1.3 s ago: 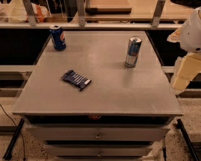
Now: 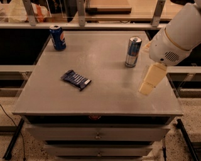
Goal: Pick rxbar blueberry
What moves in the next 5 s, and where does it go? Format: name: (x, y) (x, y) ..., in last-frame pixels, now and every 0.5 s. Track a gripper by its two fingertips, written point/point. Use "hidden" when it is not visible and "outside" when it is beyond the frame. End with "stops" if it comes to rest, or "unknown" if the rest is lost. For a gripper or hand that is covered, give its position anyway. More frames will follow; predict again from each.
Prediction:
robot gripper: (142, 95)/(143, 50) (126, 99)/(130, 55) (104, 102)/(112, 62) (100, 101)/(109, 62) (95, 101)/(105, 61) (90, 100)/(101, 61) (83, 98)/(95, 60) (77, 97)/(89, 62) (73, 95)/(85, 64) (72, 94)/(82, 67) (71, 92)/(79, 69)

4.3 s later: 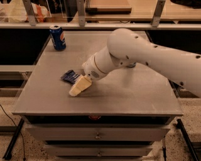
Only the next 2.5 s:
dark blue rxbar blueberry bar: (76, 80) (76, 80) (75, 81) (74, 79) (74, 73) (73, 67)
robot gripper: (72, 94)/(83, 66) (71, 93)/(80, 68) (71, 90)/(77, 72) (71, 85)/(74, 73) (71, 78)/(73, 67) (70, 72)/(71, 61)

